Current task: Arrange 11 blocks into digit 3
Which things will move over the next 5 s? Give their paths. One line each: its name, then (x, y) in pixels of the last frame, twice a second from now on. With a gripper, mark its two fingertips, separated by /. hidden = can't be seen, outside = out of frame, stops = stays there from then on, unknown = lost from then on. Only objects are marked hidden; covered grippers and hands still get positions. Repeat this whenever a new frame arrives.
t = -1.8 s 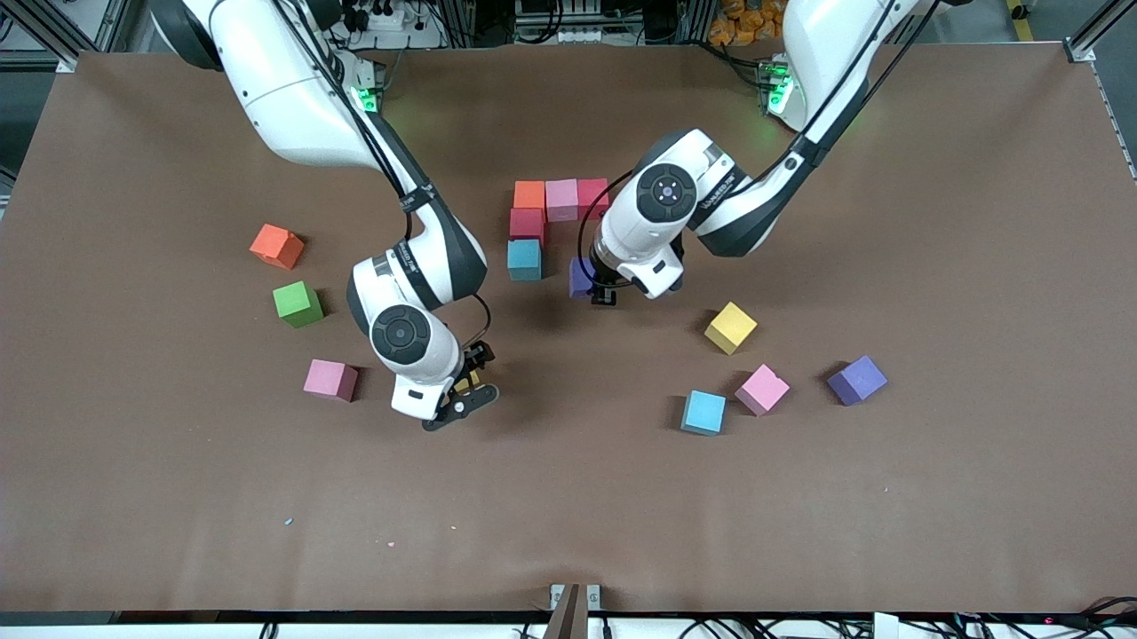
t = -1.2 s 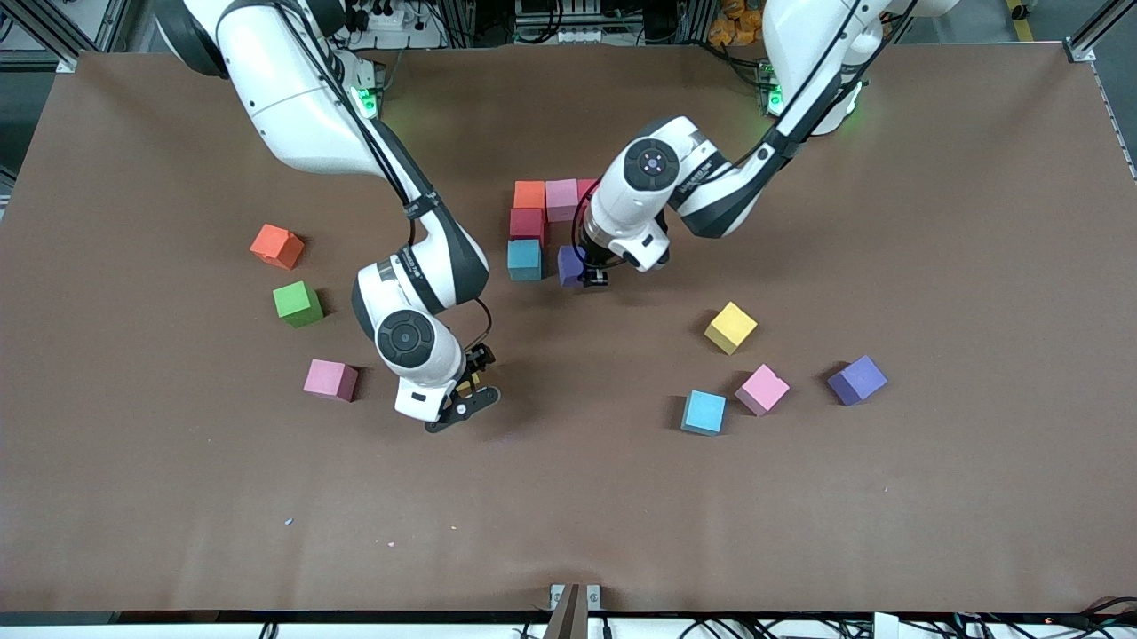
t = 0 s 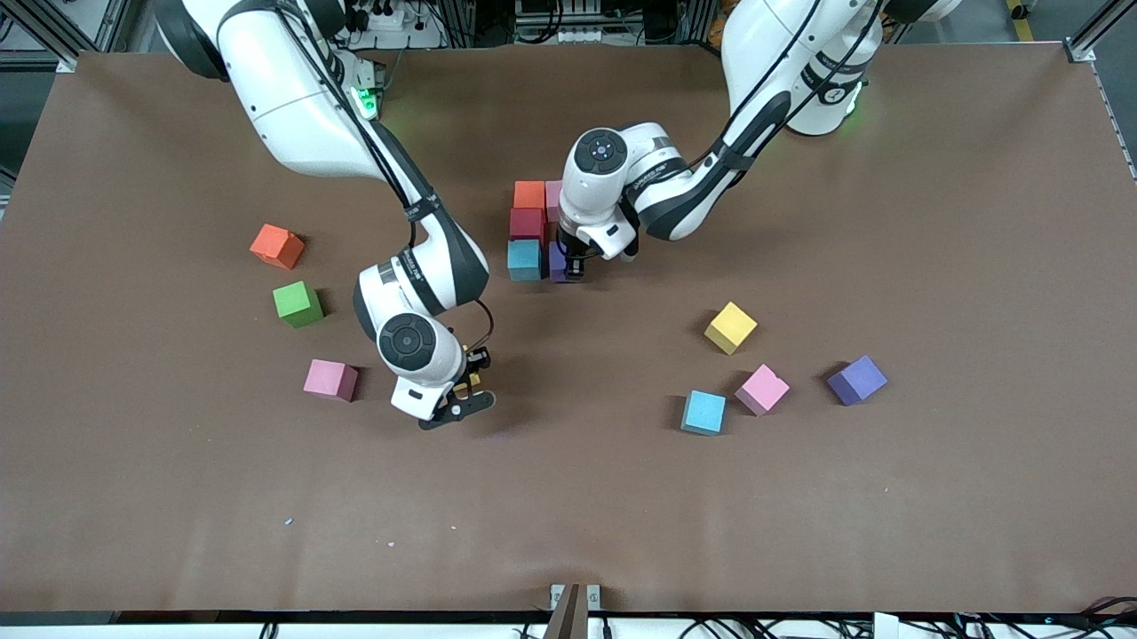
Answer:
yellow block: (460, 375) (462, 347) (464, 343) (464, 341) (468, 339) (472, 338) (480, 334) (490, 329) (501, 321) (513, 309) (524, 298)
robot's left gripper: (569, 274)/(570, 251) (566, 273)/(566, 250) (563, 273)/(564, 250) (562, 272)/(563, 250) (561, 272)/(562, 249) (561, 276)/(562, 243) (560, 281)/(562, 241) (572, 284)/(575, 243) (629, 324)/(632, 280) (683, 343)/(694, 296) (724, 353)/(747, 311)
robot's right gripper: (445, 381)/(473, 370) (446, 360)/(475, 350) (449, 356)/(477, 346) (448, 355)/(477, 346) (449, 355)/(477, 346) (453, 352)/(482, 344) (460, 348)/(489, 341) (466, 344)/(495, 338) (493, 327)/(522, 323) (510, 308)/(539, 305) (511, 303)/(539, 299)

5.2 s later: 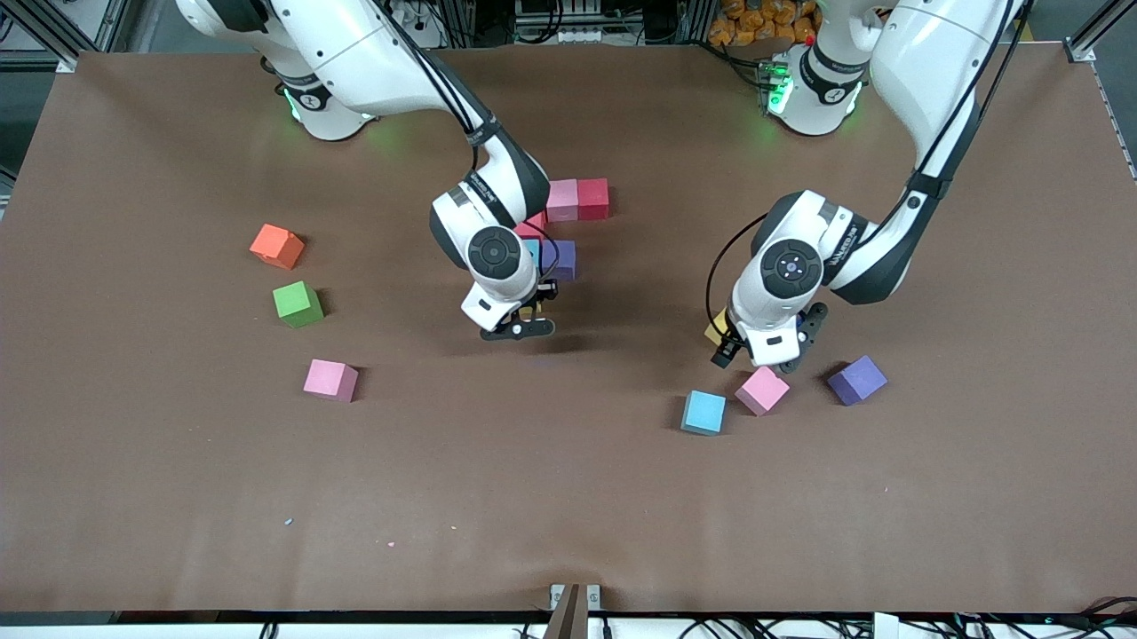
yellow block: (730, 327) (730, 327) (730, 330) (730, 330) (731, 329) (711, 318) (657, 283) (627, 265) (610, 258) (602, 257) (599, 257)
pink block: (330, 380) (330, 380) (330, 380) (330, 380) (330, 380) (330, 380) (330, 380) (330, 380) (332, 380) (337, 382) (380, 373)
robot's left gripper: (722, 355)/(746, 315) (711, 348)/(738, 311) (715, 345)/(744, 311) (721, 345)/(751, 311) (721, 342)/(748, 312) (713, 335)/(726, 312) (654, 296)/(658, 271) (625, 274)/(627, 249) (609, 269)/(610, 244) (602, 267)/(603, 242) (597, 266)/(599, 242)
robot's right gripper: (510, 302)/(538, 299) (511, 300)/(538, 298) (510, 300)/(540, 298) (503, 299)/(549, 297) (434, 329)/(484, 334) (365, 360)/(413, 367) (318, 373)/(365, 377) (297, 386)/(345, 386) (301, 394)/(347, 394) (315, 397)/(344, 398) (356, 395)/(385, 392)

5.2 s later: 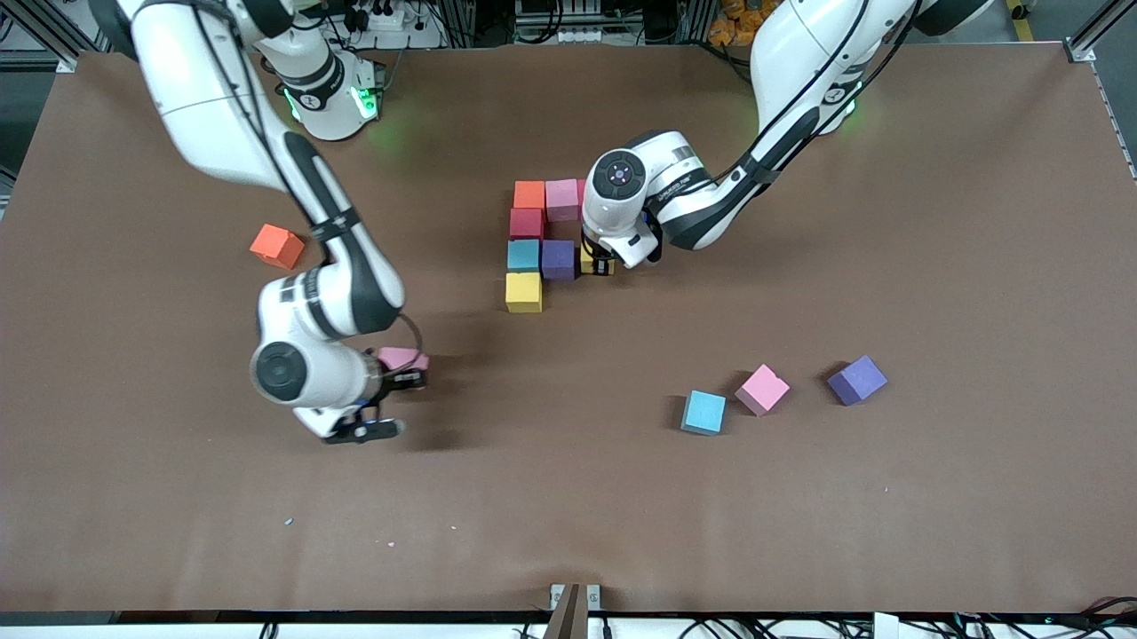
pink block: (401, 367) (470, 339) (507, 324) (517, 326) stops
robot's left gripper: (597, 267)/(599, 243) (595, 270)/(595, 246) (592, 271)/(592, 247) (593, 278)/(593, 241) (597, 286)/(597, 244) (611, 292)/(611, 249) (624, 301)/(630, 257) (660, 332)/(672, 286) (697, 375)/(711, 327) (713, 405)/(726, 357) (711, 420)/(726, 372)
robot's right gripper: (386, 387)/(416, 383) (458, 356)/(487, 354) (490, 340)/(517, 340) (503, 341)/(529, 342) (506, 340)/(532, 340) (511, 338)/(537, 337) (511, 339)/(536, 337) (505, 340)/(541, 337) (500, 348)/(547, 344) (424, 366)/(475, 356) (285, 367)/(338, 353)

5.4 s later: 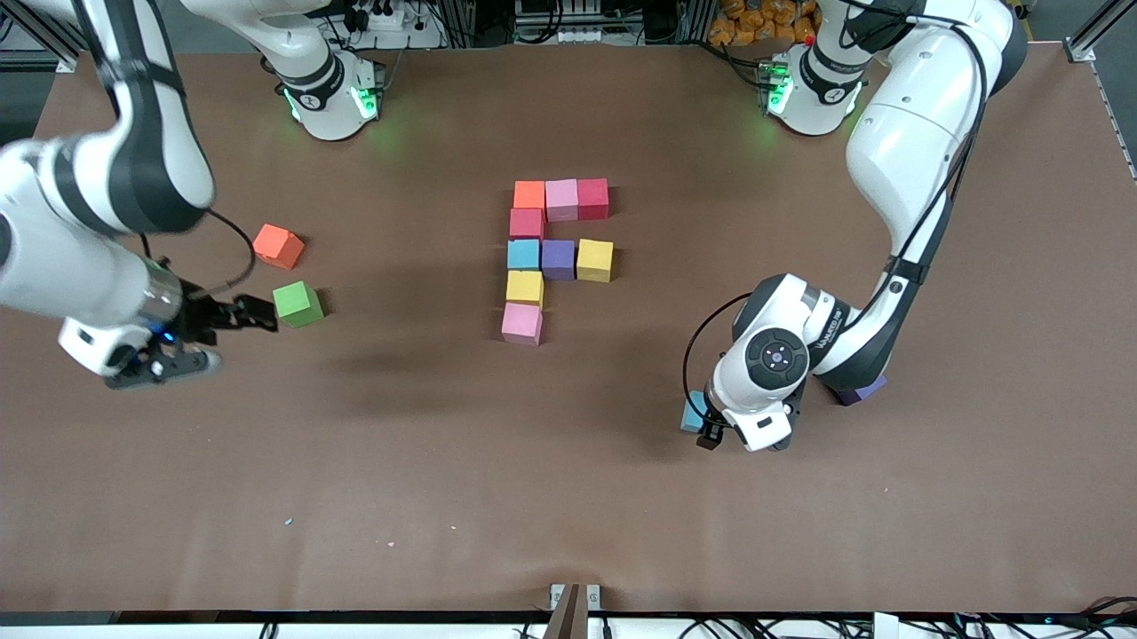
light blue block: (704, 412) (704, 412) (704, 412) (691, 406) (643, 383) (605, 351) (580, 332) (568, 323) (559, 321) stops
robot's left gripper: (705, 434)/(719, 387) (705, 440)/(718, 394) (704, 437)/(716, 393) (693, 426)/(701, 396) (646, 401)/(651, 371) (609, 367)/(612, 337) (584, 344)/(586, 315) (576, 336)/(578, 307) (564, 336)/(566, 307) stops
robot's right gripper: (216, 338)/(273, 325) (117, 286)/(180, 271) (53, 250)/(124, 236) (33, 244)/(108, 241) (59, 250)/(133, 244) stops

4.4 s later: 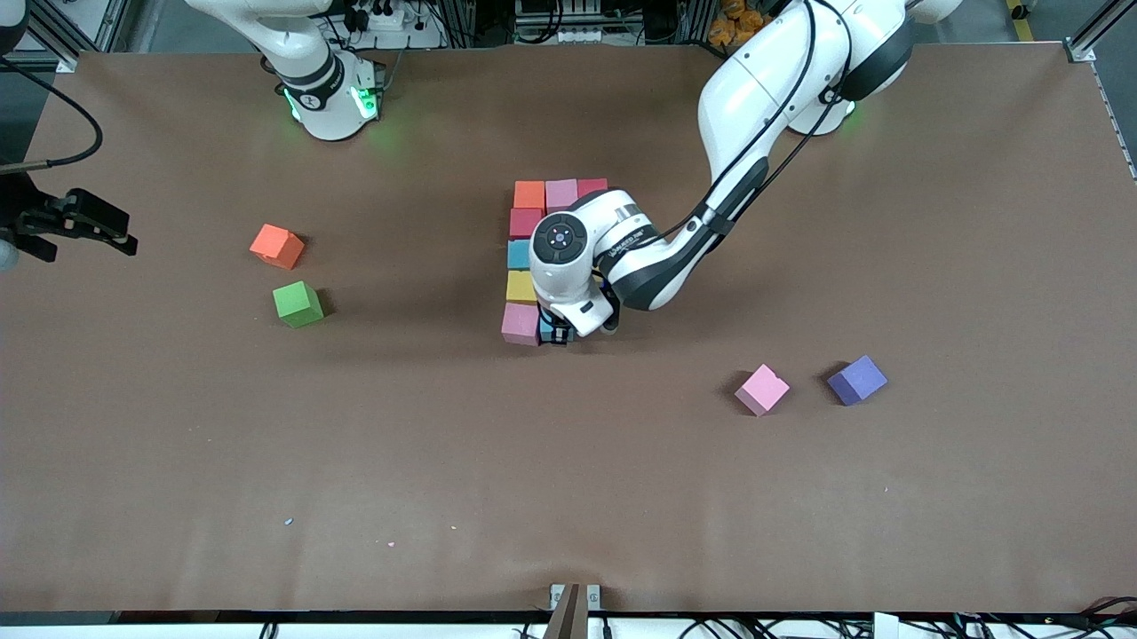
pink block: (762, 389) (762, 389) (762, 389) (762, 389) (762, 389) (762, 389) (762, 389) (762, 390) (767, 387) (741, 378) (674, 345)
robot's left gripper: (561, 337)/(563, 308) (560, 337)/(562, 309) (559, 342)/(562, 303) (556, 343)/(559, 299) (610, 369)/(615, 320) (721, 402)/(744, 355) (766, 407)/(799, 370) (749, 401)/(782, 367) (758, 395)/(780, 372) (732, 385)/(749, 364) (661, 353)/(668, 327)
robot's right gripper: (58, 255)/(133, 249) (58, 255)/(133, 249) (59, 255)/(134, 249) (72, 256)/(147, 248) (64, 259)/(139, 252) (53, 258)/(128, 253) (53, 259)/(128, 254) (65, 282)/(140, 273) (55, 283)/(130, 272) (47, 257)/(118, 253) (50, 251)/(123, 250)

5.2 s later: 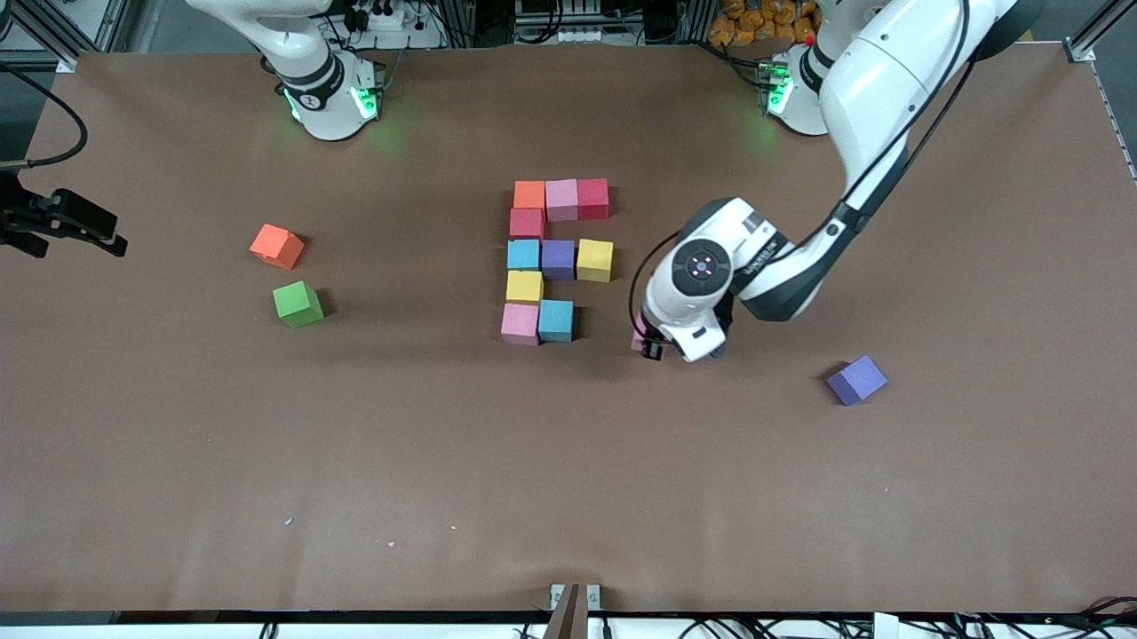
pink block: (652, 334) (627, 322) (605, 314) (602, 323) (595, 325) stops
robot's left gripper: (646, 344)/(651, 317) (617, 324)/(618, 298) (603, 321)/(604, 295) (601, 333)/(602, 308) (592, 336)/(593, 310) (589, 335)/(590, 309) (588, 335)/(590, 309) (586, 332)/(588, 307) (585, 337)/(587, 301) (584, 345)/(586, 299) (603, 349)/(605, 300)

